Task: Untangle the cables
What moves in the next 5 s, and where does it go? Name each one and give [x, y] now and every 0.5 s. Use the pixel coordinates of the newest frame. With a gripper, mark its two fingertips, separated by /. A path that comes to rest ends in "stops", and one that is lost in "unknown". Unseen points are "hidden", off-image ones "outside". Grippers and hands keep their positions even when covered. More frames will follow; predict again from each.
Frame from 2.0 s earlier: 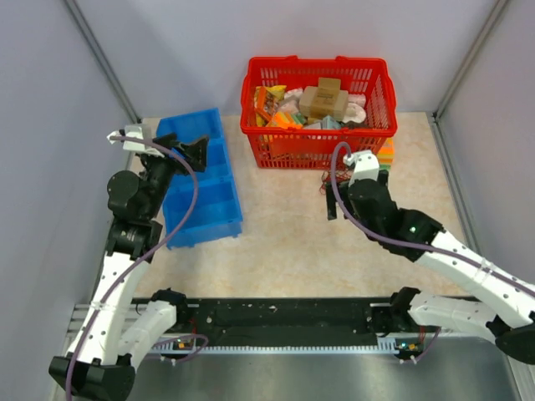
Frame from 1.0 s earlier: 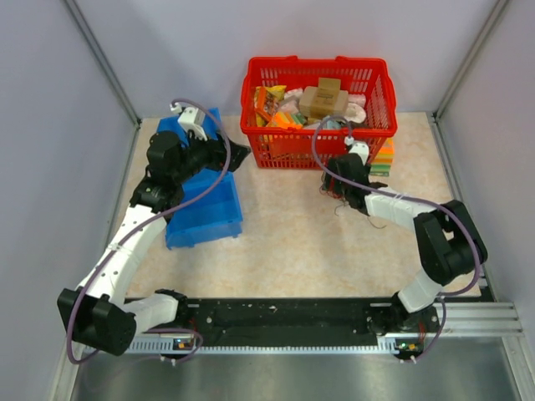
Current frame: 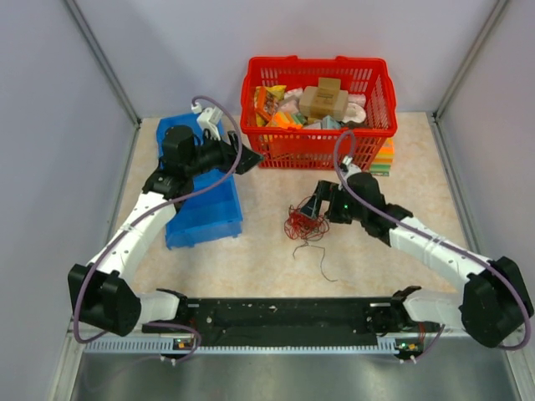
red cable bundle: [306, 223] [306, 223] [313, 229] [336, 199] [348, 195] [362, 198] [364, 221] [375, 228] [388, 233] [397, 235] [399, 234]
thin black cable: [313, 246] [313, 246] [308, 253] [316, 211] [330, 205] [336, 198] [318, 196] [296, 185] [258, 190] [222, 177] [178, 168]
thin black cable: [308, 226] [308, 226] [313, 233] [334, 200] [345, 197] [359, 198] [356, 215] [365, 221] [368, 225] [387, 241] [389, 240]
robot's left gripper: [248, 154]/[263, 157] [253, 156]/[267, 160] [253, 155]/[267, 159] [292, 179]/[304, 187] [313, 210]/[324, 221] [308, 201]/[308, 201] [258, 164]/[258, 164] [195, 136]/[195, 136] [128, 129]/[128, 129] [52, 136]/[52, 136] [30, 132]/[30, 132]
robot's right gripper: [302, 209]/[325, 213] [294, 219]/[314, 209] [308, 225]/[309, 225] [337, 194]/[337, 195] [357, 188]/[357, 188] [362, 190]/[362, 190] [371, 212]/[371, 212] [391, 226]/[391, 226] [402, 233]/[402, 234] [409, 235]/[409, 236] [417, 237]/[418, 237]

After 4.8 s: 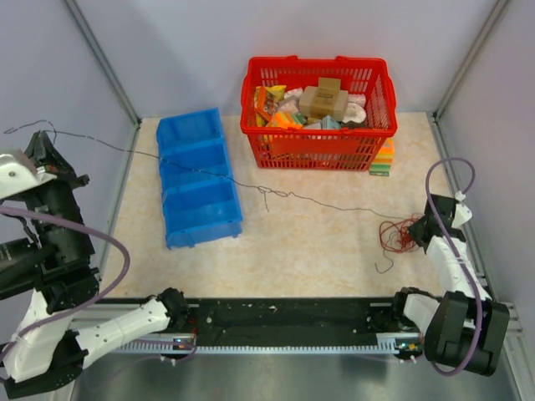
red cable bundle: [400, 235] [398, 232] [393, 231] [387, 230] [385, 229] [384, 229] [376, 228] [363, 227] [352, 226] stops
thin black cable: [213, 174] [107, 156] hidden hidden hidden [203, 207] [206, 209] stops
thin black cable: [390, 242] [385, 234] [377, 232] [370, 232] [368, 231] [367, 231] [361, 232] [349, 234] [340, 236] [337, 236] [335, 236]
robot's left gripper: [42, 130]/[42, 130] outside [161, 119]/[161, 119] [149, 127]/[149, 127] [170, 157]/[170, 157] [190, 193]/[190, 193] [188, 205]/[192, 202] [207, 190]/[221, 180] [294, 217]/[313, 224] [295, 228]/[313, 232] [299, 220]/[313, 222]
robot's right gripper: [416, 235]/[416, 235] [417, 236]/[417, 236] [400, 231]/[401, 231] [395, 230]/[395, 230] [393, 229]/[393, 229] [392, 228]/[392, 228] [391, 228]/[391, 228] [384, 229]/[384, 229] [358, 224]/[358, 224] stops

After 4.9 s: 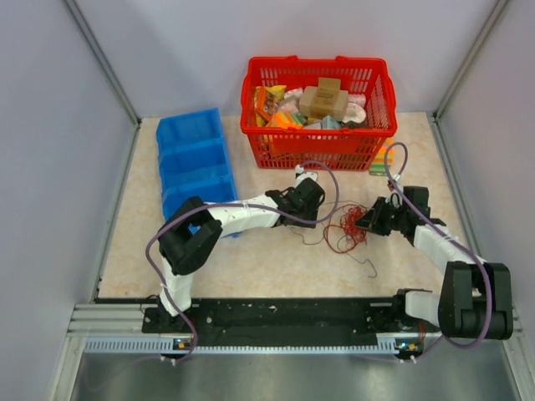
red cable bundle: [349, 227] [349, 227] [350, 228] [353, 228] [359, 225] [360, 220] [361, 218] [363, 220] [366, 224] stops
thin black cable: [335, 236] [335, 236] [330, 234] [321, 218] [294, 183] [246, 164] [209, 154] [142, 155] [74, 166] [160, 166] [173, 171]
robot's left gripper: [299, 220]/[312, 222] [293, 218]/[311, 219] [298, 222]/[307, 222] [281, 195]/[281, 195] [220, 144]/[220, 144] [113, 116]/[113, 116] [30, 93]/[30, 93] [6, 91]/[6, 91] [17, 99]/[17, 99] [123, 66]/[123, 66] [216, 64]/[216, 64]
robot's right gripper: [355, 224]/[355, 224] [354, 225]/[354, 225] [354, 225]/[355, 225] [366, 227]/[367, 227] [367, 227]/[371, 229] [362, 224]/[376, 231] [361, 222]/[377, 231] [365, 220]/[382, 230] stops

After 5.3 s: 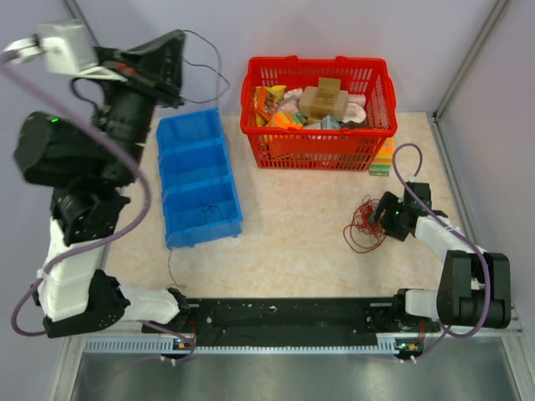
thin black cable: [186, 155] [201, 190] [247, 255] [235, 271] [228, 278] [227, 279] [231, 280] [235, 281] [236, 280] [247, 272] [294, 211]
robot's left gripper: [178, 30]/[178, 30] [264, 104]/[264, 104] [258, 215]/[258, 215] [227, 252]/[227, 252] [207, 262]/[222, 259] [200, 277]/[227, 270] [212, 289]/[226, 285] [202, 287]/[226, 280] [209, 293]/[231, 287] [229, 290]/[229, 290] [284, 209]/[284, 209]

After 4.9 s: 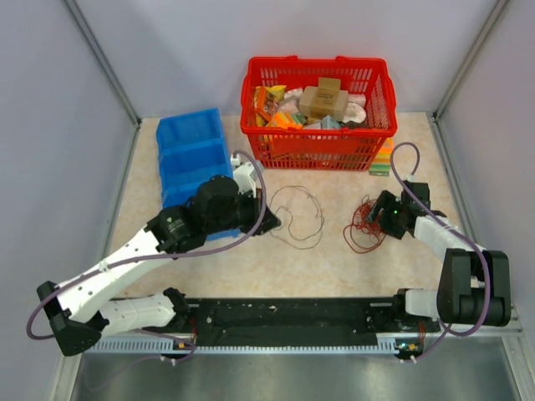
red cable bundle: [366, 224] [366, 224] [366, 224] [366, 224] [366, 224] [366, 224] [364, 224] [361, 225] [346, 229] [332, 234] [326, 236]
thin black cable: [298, 217] [265, 166] [210, 185] [207, 193] [205, 208] [204, 213] stops
robot's left gripper: [279, 222]/[279, 222] [252, 160]/[252, 160] [199, 179]/[199, 179] [204, 192]/[204, 192] [198, 216]/[198, 216] [185, 212]/[203, 200] [188, 208]/[198, 202] [187, 221]/[192, 218] [219, 200]/[241, 197] [312, 240]/[323, 250] [312, 239]/[321, 252]
robot's right gripper: [364, 219]/[381, 230] [364, 219]/[381, 230] [364, 219]/[381, 229] [364, 219]/[381, 229] [364, 219]/[380, 229] [363, 219]/[379, 229] [362, 218]/[378, 228] [362, 221]/[374, 228] [341, 231]/[341, 231] [330, 236]/[330, 236] [325, 237]/[326, 237]

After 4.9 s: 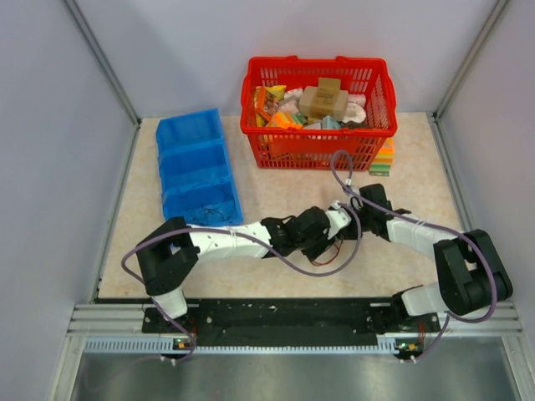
red cable bundle: [328, 236] [311, 236] [309, 236] [308, 236] [309, 237] [314, 236] [331, 225] [333, 223] [332, 223] stops
robot's left gripper: [314, 238]/[322, 250] [303, 242]/[311, 252] [298, 236]/[305, 244] [308, 245]/[309, 245] [312, 243]/[316, 248] [304, 233]/[304, 233] [250, 170]/[250, 170] [296, 196]/[318, 209] [294, 231]/[316, 231] [311, 231]/[311, 231] [309, 219]/[309, 219]
robot's right gripper: [327, 237]/[327, 237] [315, 236]/[316, 236] [311, 235]/[312, 235] [310, 234]/[310, 234] [309, 234]/[310, 234] [319, 237]/[319, 237] [342, 222]/[350, 226] [336, 228]/[345, 232] [337, 232]/[346, 235] [337, 233]/[346, 236] [337, 228]/[337, 228]

